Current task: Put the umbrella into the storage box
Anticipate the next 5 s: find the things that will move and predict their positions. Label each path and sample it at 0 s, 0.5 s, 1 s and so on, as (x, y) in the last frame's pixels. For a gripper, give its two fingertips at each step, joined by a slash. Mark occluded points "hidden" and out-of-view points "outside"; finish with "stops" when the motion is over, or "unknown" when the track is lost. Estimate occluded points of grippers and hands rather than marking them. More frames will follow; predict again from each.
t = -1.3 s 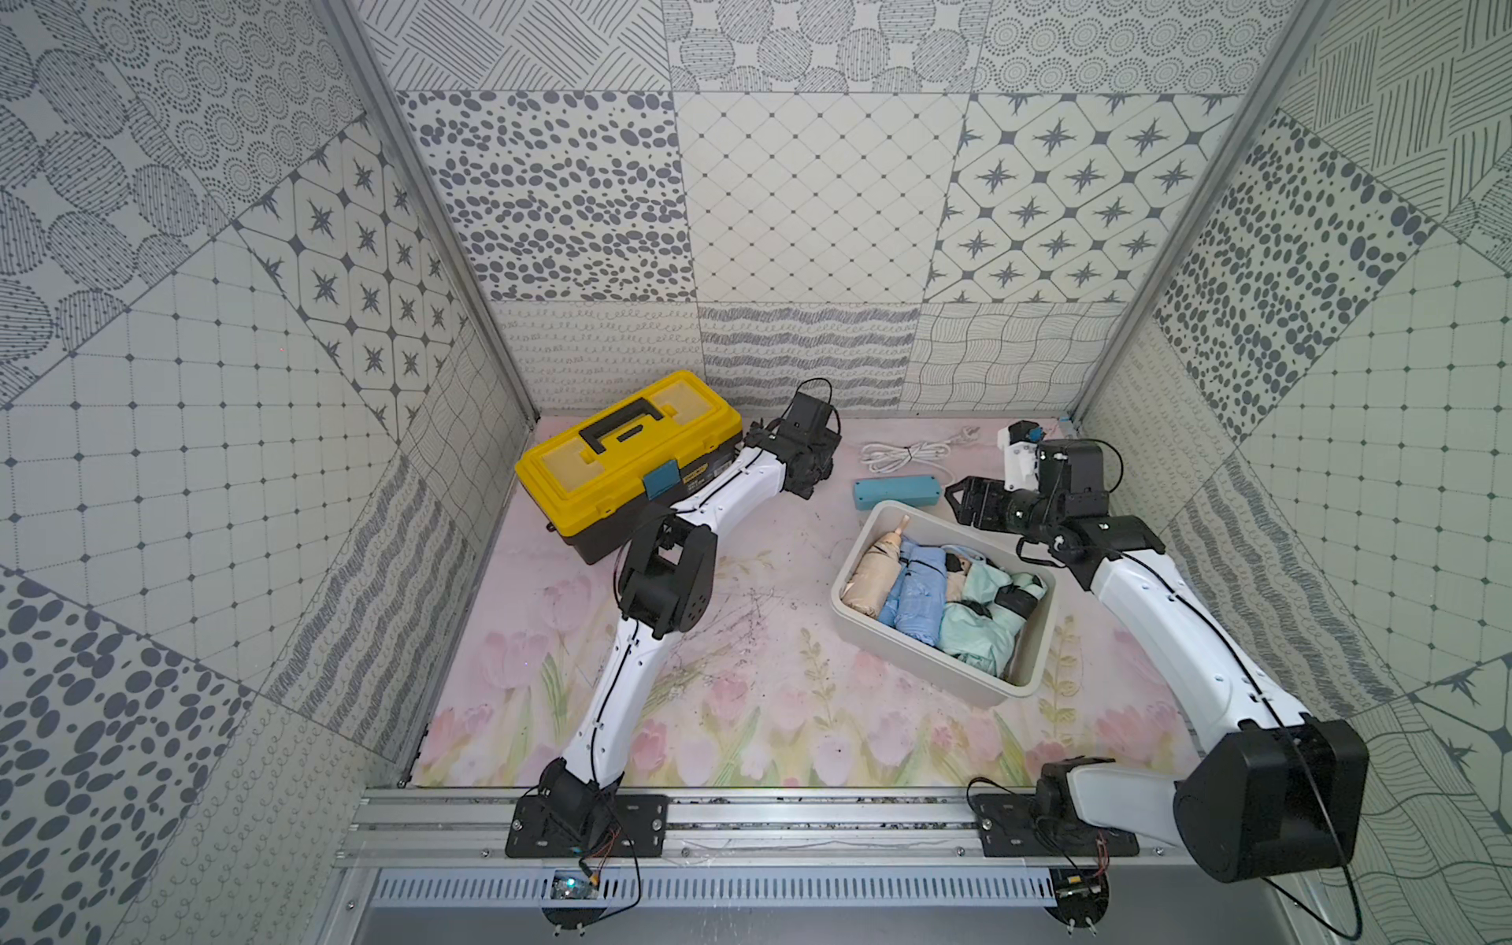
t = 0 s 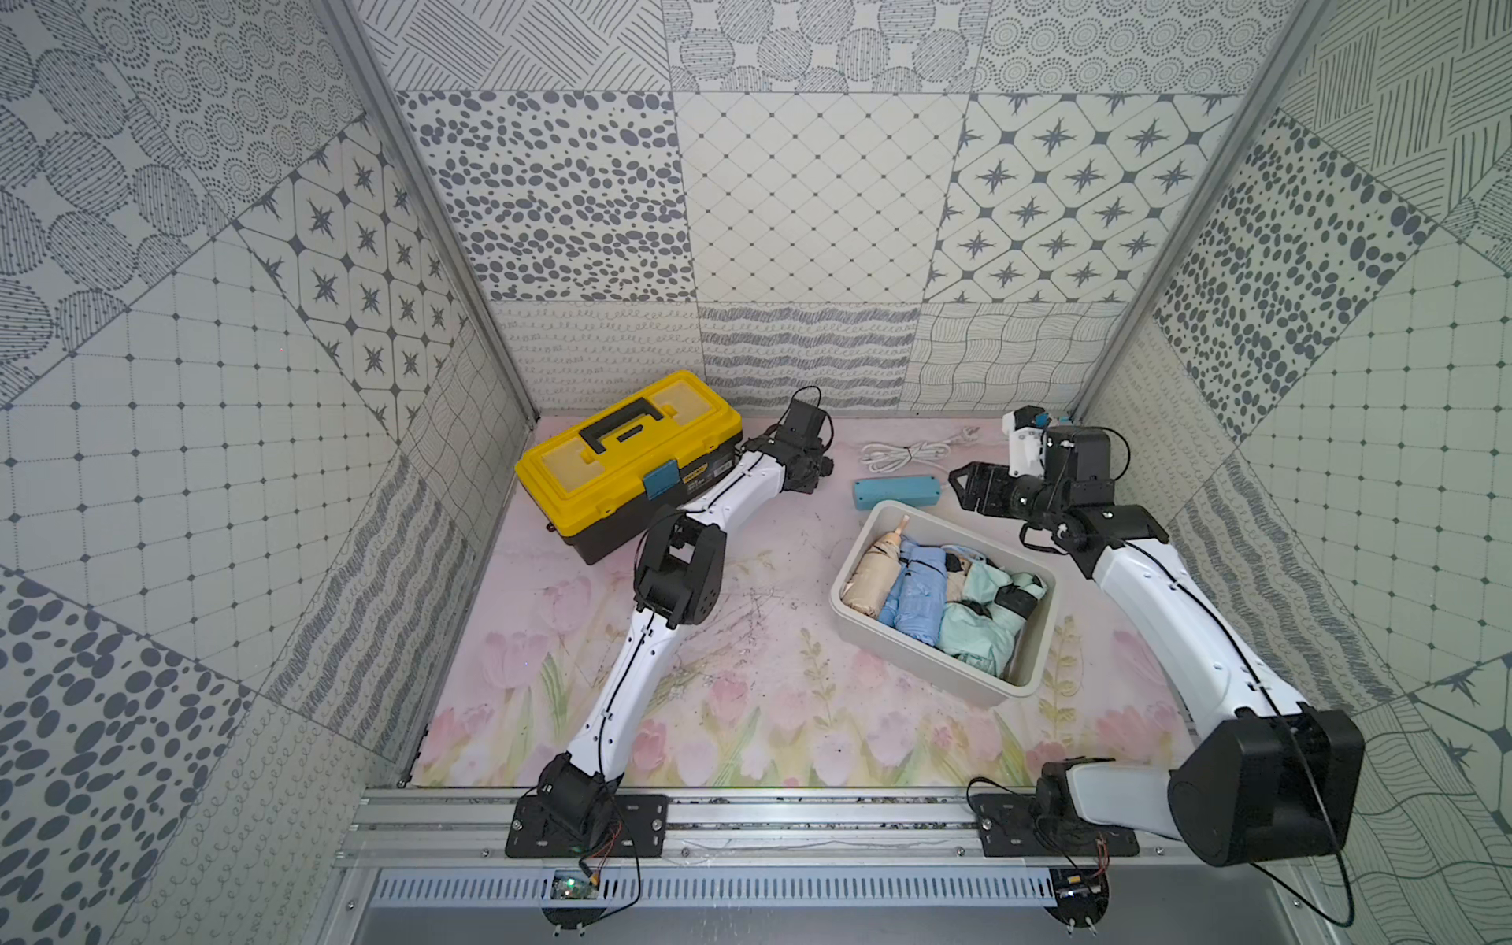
black folded umbrella: (791, 456) (806, 456) (841, 464) (883, 502) (908, 537) (918, 558) (919, 573) (911, 578) (900, 574) (886, 569) (861, 562)
white storage box: (943, 602) (943, 602) (943, 602) (943, 602) (943, 602) (943, 602) (943, 602) (943, 602) (943, 602) (929, 594) (904, 580)
left gripper: (803, 487)/(815, 463) (821, 487)/(832, 461) (843, 493)/(840, 465) (881, 535)/(878, 506) (904, 573)/(908, 546) (900, 595)/(910, 569) (879, 593)/(887, 572) (871, 565)/(873, 551) (876, 546)/(876, 532) (852, 543)/(855, 529) (807, 553)/(807, 541)
right gripper: (950, 475)/(959, 503) (957, 487)/(969, 519) (951, 507)/(972, 542) (940, 519)/(961, 552) (931, 521)/(940, 553) (927, 526)/(927, 558) (927, 540)/(928, 570) (922, 540)/(925, 569) (938, 542)/(944, 572) (963, 558)/(975, 581) (964, 557)/(980, 572)

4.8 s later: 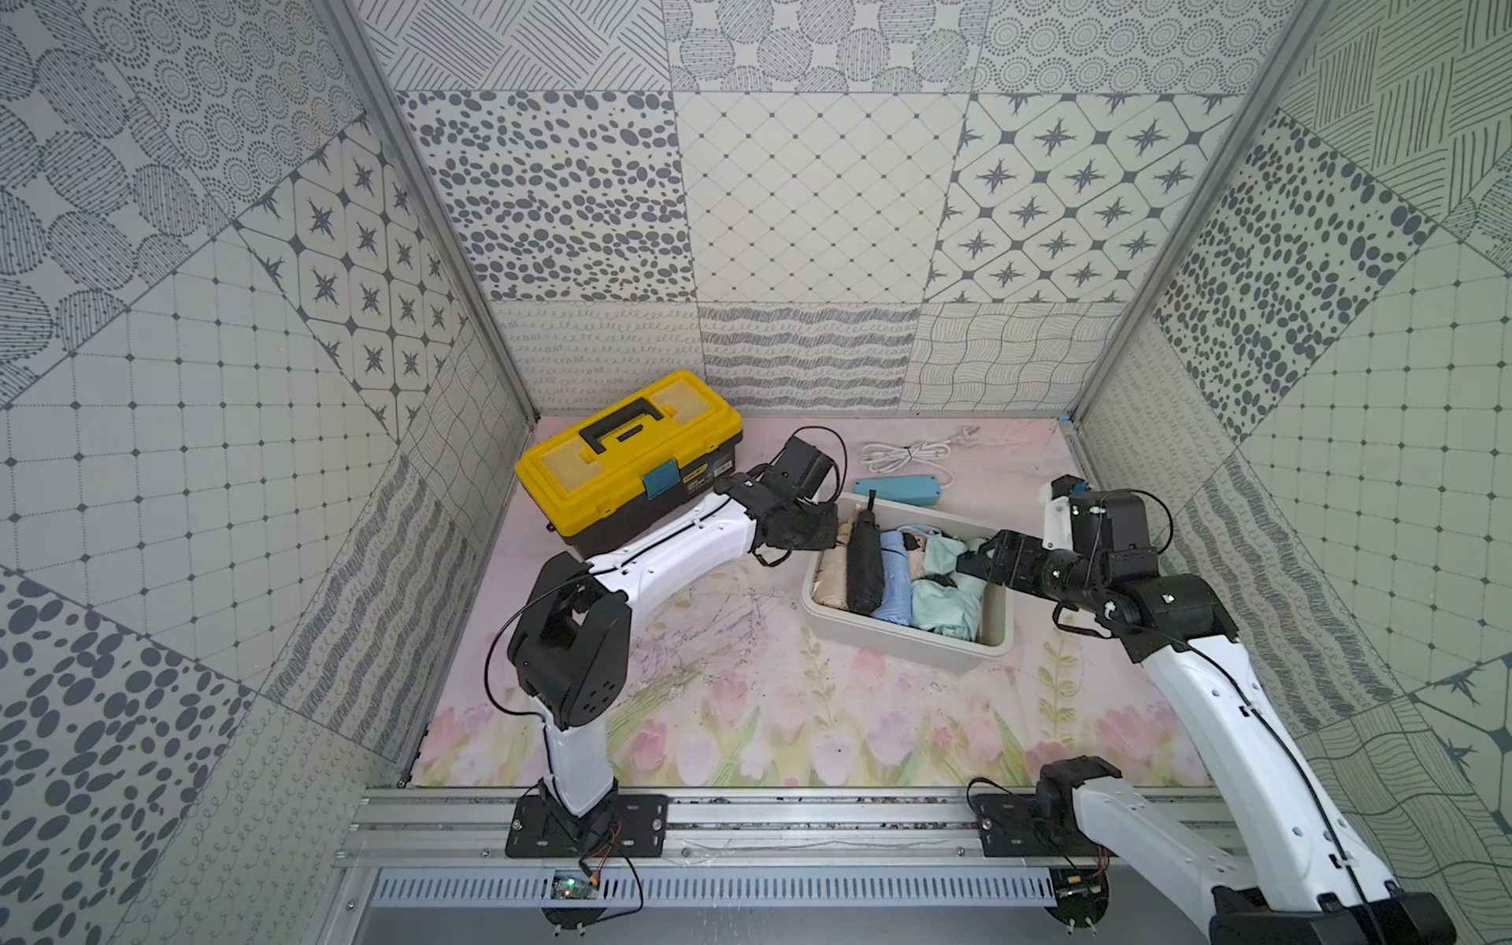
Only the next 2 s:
left gripper: (829, 543)/(834, 529) (774, 567)/(767, 558) (720, 591)/(701, 587) (676, 604)/(647, 604) (678, 579)/(645, 579)
right gripper: (959, 558)/(973, 574) (971, 557)/(990, 569) (983, 556)/(1007, 564) stops

